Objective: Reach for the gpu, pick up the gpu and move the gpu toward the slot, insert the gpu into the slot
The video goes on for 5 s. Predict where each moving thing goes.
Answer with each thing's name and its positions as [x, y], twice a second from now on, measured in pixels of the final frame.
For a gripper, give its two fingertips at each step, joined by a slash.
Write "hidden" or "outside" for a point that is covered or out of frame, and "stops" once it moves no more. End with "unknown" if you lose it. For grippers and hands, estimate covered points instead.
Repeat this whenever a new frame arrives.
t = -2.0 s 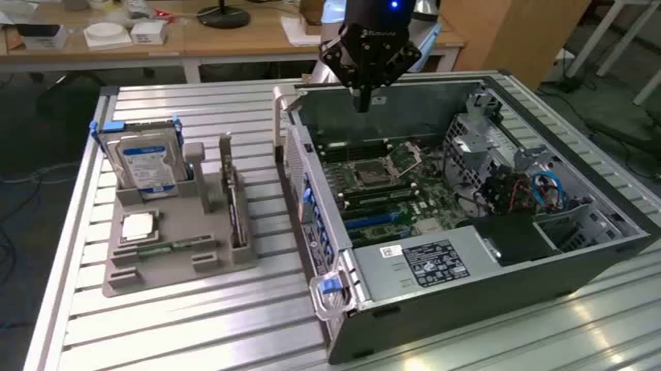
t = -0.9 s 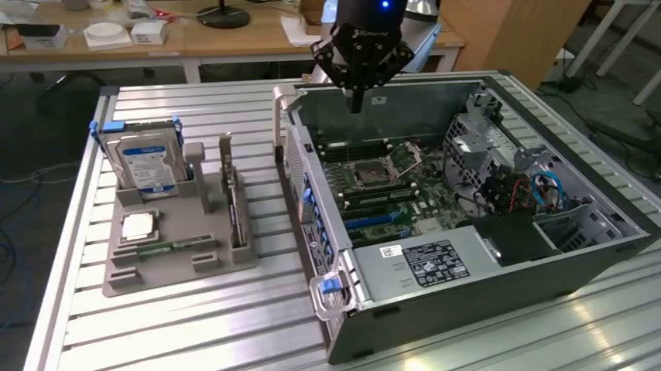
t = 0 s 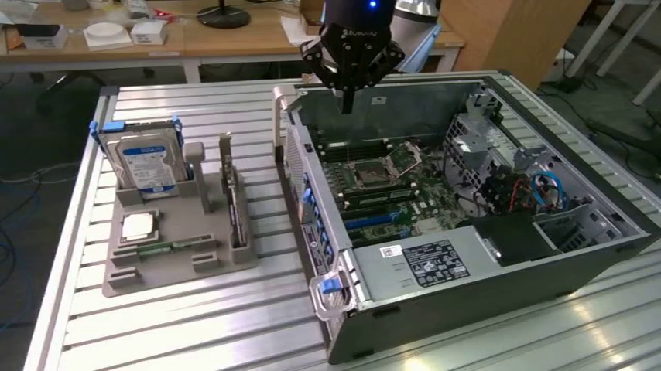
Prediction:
gripper: [344, 111]/[344, 111] [338, 112]/[338, 112] [332, 112]/[332, 112] [325, 113]/[325, 113] [319, 113]/[319, 113] [312, 114]/[312, 114] [305, 114]/[305, 114] [298, 115]/[298, 115] [290, 116]/[290, 116] [282, 117]/[282, 117] [275, 117]/[274, 117]

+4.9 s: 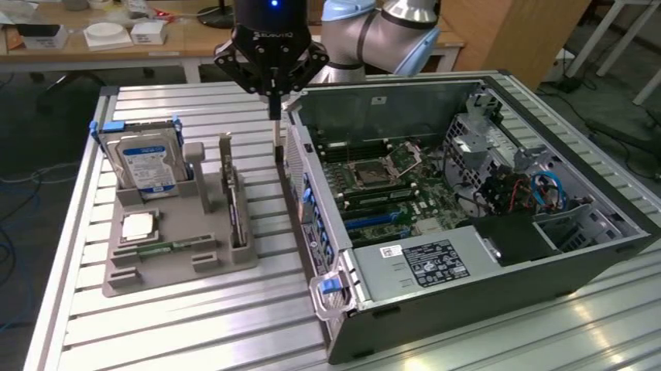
gripper: [276, 117]/[276, 117] [269, 118]/[268, 118] [261, 118]/[261, 118] [253, 119]/[253, 119] [245, 120]/[245, 120] [237, 121]/[236, 121] [228, 121]/[228, 121] [220, 122]/[220, 122] [212, 123]/[212, 123] [206, 123]/[206, 123] [206, 123]/[206, 123]

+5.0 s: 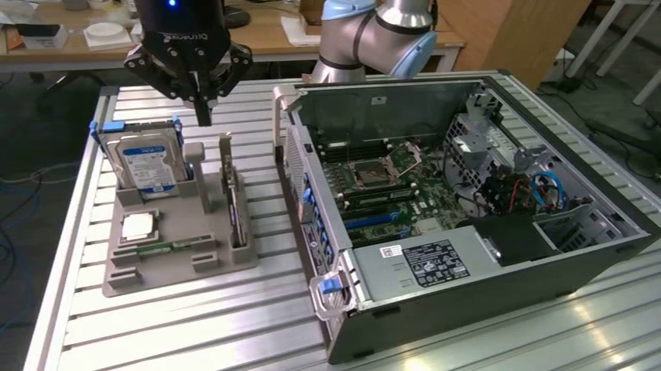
gripper: [206, 123]/[206, 123] [206, 123]/[206, 123] [206, 123]/[205, 123] [213, 123]/[198, 124] [220, 122]/[190, 124] [220, 123]/[189, 126] [220, 125]/[189, 130] [220, 133]/[189, 138] [221, 138]/[190, 144] [222, 143]/[191, 148] [223, 148]/[193, 152]

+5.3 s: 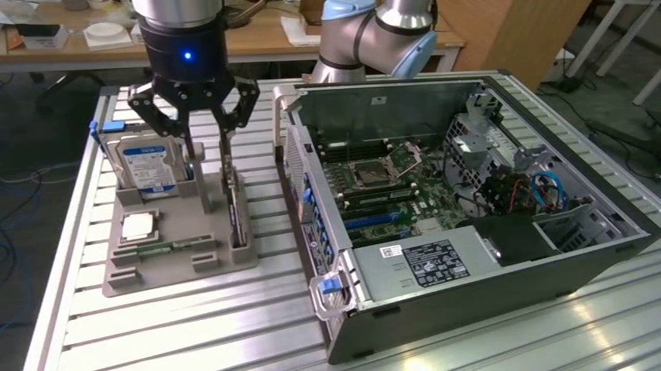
gripper: [224, 151]/[194, 155] [225, 156]/[195, 160] [226, 161]/[197, 165] [230, 164]/[201, 168] [233, 167]/[205, 171] [234, 171]/[206, 175] [235, 176]/[207, 179] [235, 180]/[208, 184] [236, 184]/[210, 188] [238, 188]/[211, 191] [239, 190]/[212, 193]

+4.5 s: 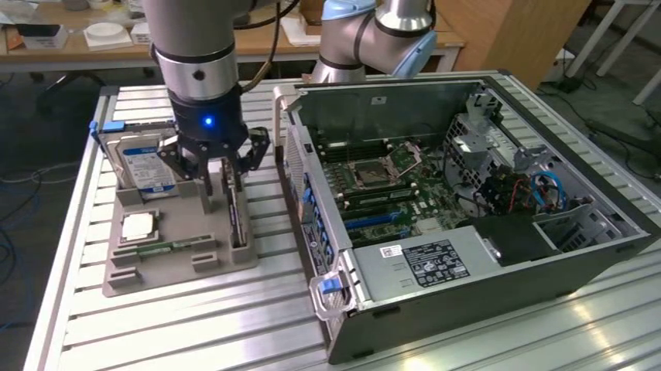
gripper: [238, 188]/[211, 191] [239, 190]/[212, 193] [241, 192]/[215, 194] [242, 196]/[217, 198] [243, 199]/[217, 202] [243, 202]/[218, 205] [247, 203]/[222, 206] stops

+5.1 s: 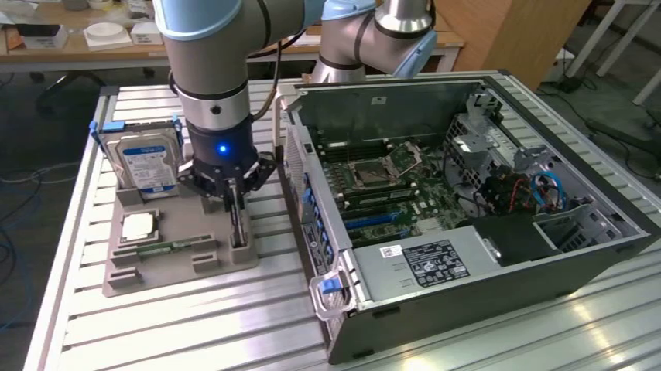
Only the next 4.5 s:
graphics card: [233, 196] [233, 196] [233, 195] [233, 194] [233, 192] [233, 190] [233, 188] [232, 187] [232, 184] [231, 181]
gripper: [243, 205]/[226, 208] [240, 206]/[230, 208] [240, 206]/[230, 208] [240, 205]/[229, 206] [240, 203]/[229, 205] [239, 201]/[229, 203] [239, 199]/[228, 200] [239, 197]/[228, 198] stops

